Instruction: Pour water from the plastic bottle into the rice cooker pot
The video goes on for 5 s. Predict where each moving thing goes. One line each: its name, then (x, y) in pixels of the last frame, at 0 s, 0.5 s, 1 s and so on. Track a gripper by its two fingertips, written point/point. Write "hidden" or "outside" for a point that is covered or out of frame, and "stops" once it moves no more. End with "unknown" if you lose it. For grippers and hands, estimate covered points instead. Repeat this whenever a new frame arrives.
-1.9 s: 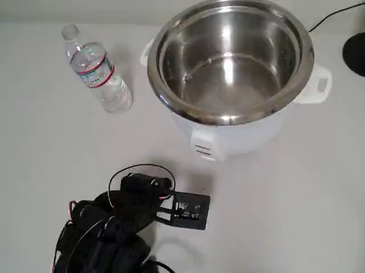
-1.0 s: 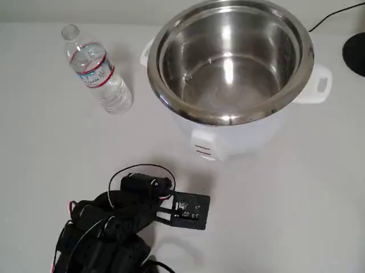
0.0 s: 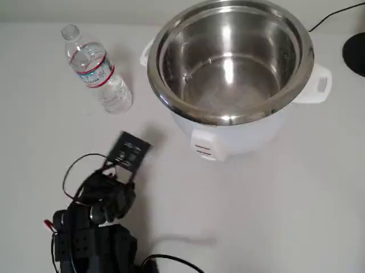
clear plastic water bottle: (98, 72) (98, 72) (98, 72) (97, 71) (101, 66) (114, 57) (117, 56) (117, 50) (117, 43) (109, 33) (105, 22)
gripper: (131, 185)/(124, 180) (119, 130)/(88, 122) (110, 108)/(84, 104) (116, 87)/(77, 85) (128, 72)/(90, 74) (136, 63)/(115, 64) (131, 63)/(124, 64) (129, 60)/(122, 61) (124, 55)/(116, 54) (117, 47)/(109, 45) (108, 36)/(100, 33)

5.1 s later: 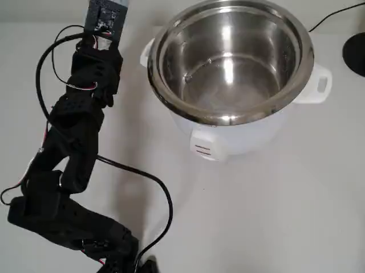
clear plastic water bottle: (104, 20) (93, 9) (107, 4) (129, 1) (155, 4) (174, 14) (180, 12) (184, 7) (188, 5) (193, 3) (198, 1)
gripper: (106, 33)/(98, 30) (104, 28)/(95, 25) outside outside outside outside outside outside outside outside outside

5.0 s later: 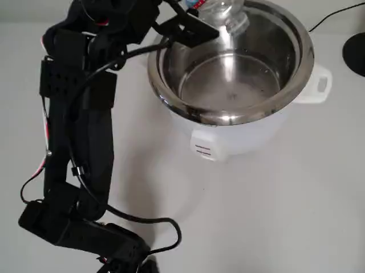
clear plastic water bottle: (198, 1) (200, 2) hidden (46, 5) (79, 64) (84, 65) (84, 67) stops
gripper: outside outside outside outside (87, 76)/(79, 77) (105, 69)/(78, 75) (102, 71)/(68, 79) (102, 86)/(65, 87) (121, 106)/(104, 94) (159, 150)/(159, 150) (168, 191)/(168, 191)

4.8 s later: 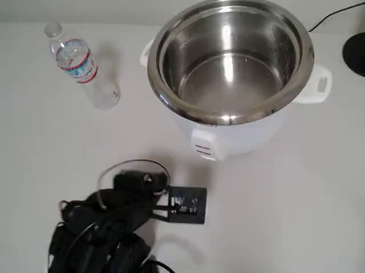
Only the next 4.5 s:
gripper: (166, 177)/(166, 177) (168, 192)/(168, 192) stops

